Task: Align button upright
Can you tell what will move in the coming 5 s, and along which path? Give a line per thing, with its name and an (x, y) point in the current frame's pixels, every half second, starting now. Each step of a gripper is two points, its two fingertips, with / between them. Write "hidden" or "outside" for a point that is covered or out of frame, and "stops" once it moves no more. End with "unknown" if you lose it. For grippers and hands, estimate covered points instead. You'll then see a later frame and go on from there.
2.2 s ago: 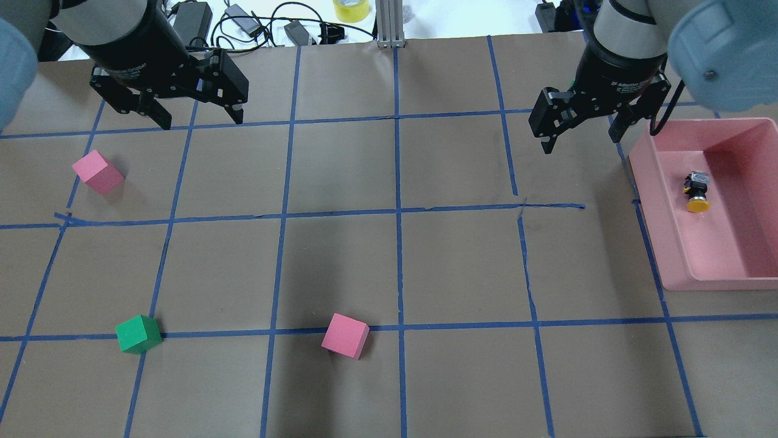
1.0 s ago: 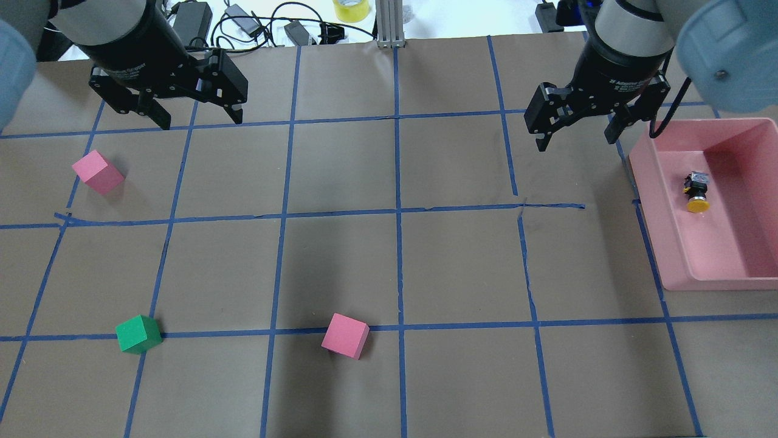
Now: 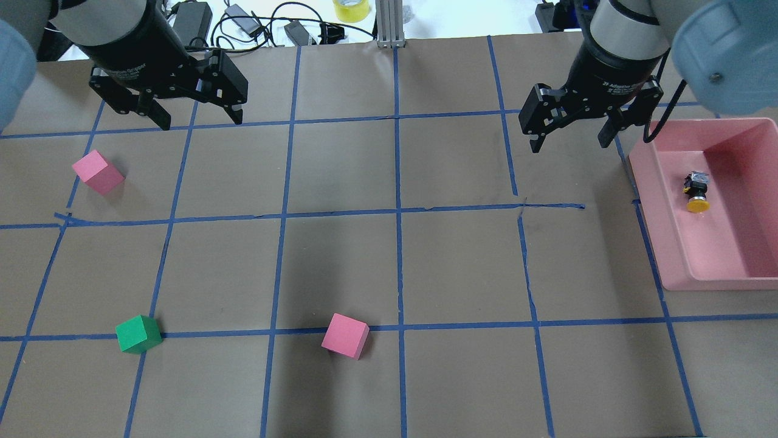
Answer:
robot's left gripper: (171, 125)/(237, 119) (172, 124)/(238, 120) (171, 122)/(237, 120) (169, 130)/(235, 129) (168, 140)/(235, 139) stops
robot's right gripper: (536, 146)/(599, 142) (539, 148)/(602, 143) (539, 148)/(603, 143) (579, 141)/(643, 140) (659, 116)/(722, 120) (680, 134)/(740, 138) (691, 163)/(746, 170) (690, 175)/(743, 182) (684, 181)/(734, 187) (680, 189)/(728, 196) (687, 196)/(714, 200)

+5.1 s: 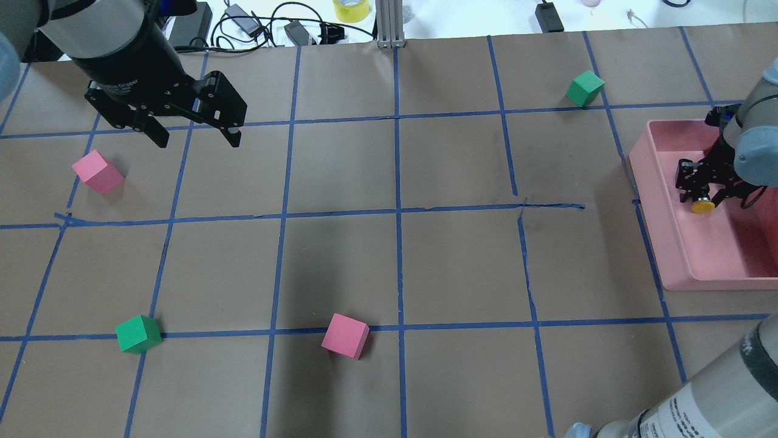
yellow-capped black push button: (701, 193) (708, 173) (714, 154) (704, 134) (634, 121) (501, 133) (426, 146) (412, 154) (398, 162) (386, 168) (384, 170)
robot's left gripper: (168, 142)/(235, 141) (168, 142)/(235, 141) (168, 142)/(235, 141) (168, 142)/(235, 141) (168, 142)/(235, 141) (168, 142)/(235, 141) (168, 138)/(235, 137) (171, 127)/(237, 126) (167, 111)/(233, 110) (182, 109)/(244, 107) (213, 127)/(270, 125)
robot's right gripper: (689, 197)/(711, 201) (701, 187)/(719, 190) (712, 162)/(731, 166) (698, 139)/(718, 140) (589, 128)/(607, 126) (469, 143)/(485, 140) (415, 156)/(430, 153) (393, 170)/(407, 168) (386, 175)/(400, 173) (379, 178)/(394, 175) (366, 172)/(405, 164)

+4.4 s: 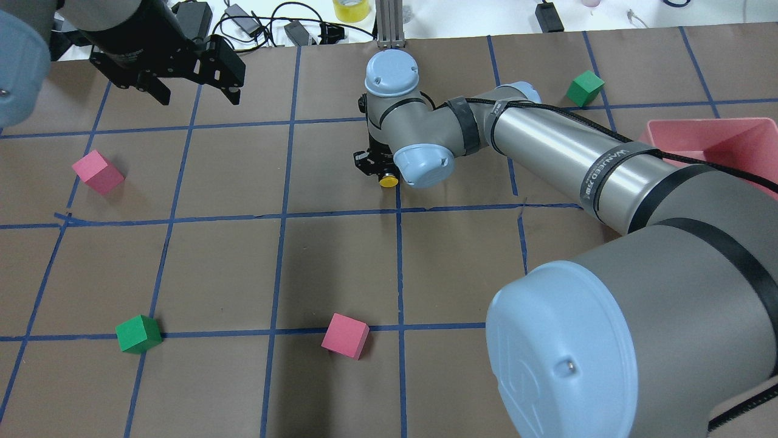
robot's left gripper: (176, 105)/(240, 103) (206, 121)/(264, 118) (240, 155)/(294, 155) (262, 197)/(310, 197) (286, 196)/(332, 199) (322, 183)/(365, 184) (357, 178)/(399, 179) (368, 180)/(407, 181) (370, 180)/(408, 181) (377, 181)/(400, 182) (380, 173)/(398, 173)
robot's right gripper: (381, 178)/(395, 175) (366, 175)/(403, 168) (392, 160)/(432, 146) (465, 142)/(510, 126) (504, 142)/(561, 129) (520, 129)/(580, 118) (544, 121)/(606, 113) (547, 120)/(610, 112) (547, 119)/(611, 110) (547, 126)/(610, 118) (548, 131)/(611, 122)

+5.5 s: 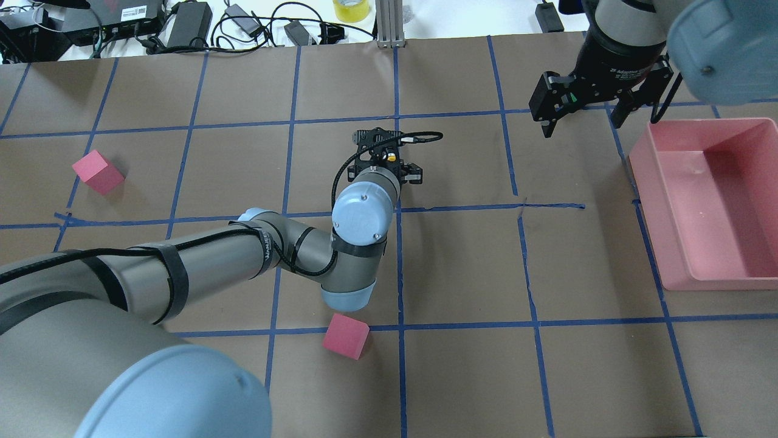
yellow-capped black push button: (390, 151) (392, 163) (395, 175) (401, 192) (406, 201) (400, 197) (396, 197) stops
robot's left gripper: (380, 158)/(398, 158) (384, 160)/(402, 155) (394, 188)/(407, 173) (397, 190)/(404, 172) (404, 204)/(412, 187) (401, 201)/(409, 184) (394, 201)/(403, 181) (385, 201)/(403, 162) (359, 167)/(387, 129) (290, 147)/(340, 129) (211, 138)/(277, 140)

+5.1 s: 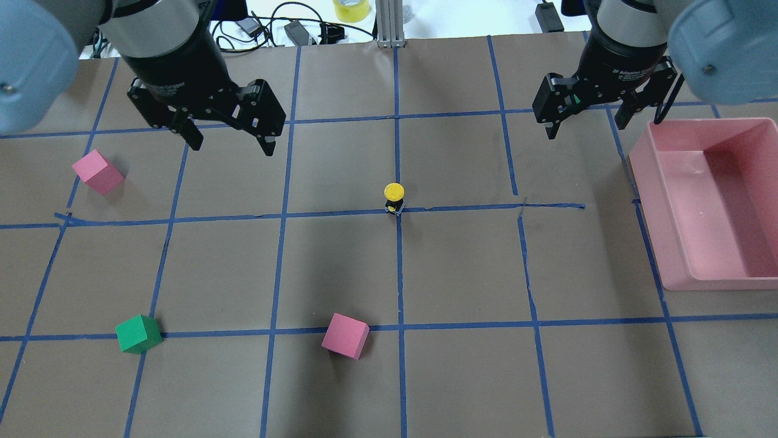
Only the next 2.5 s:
robot's left gripper: (205, 144)/(271, 148) (193, 150)/(260, 156) (191, 108)/(259, 113) (188, 123)/(257, 126) (200, 134)/(268, 131) (204, 153)/(270, 154)

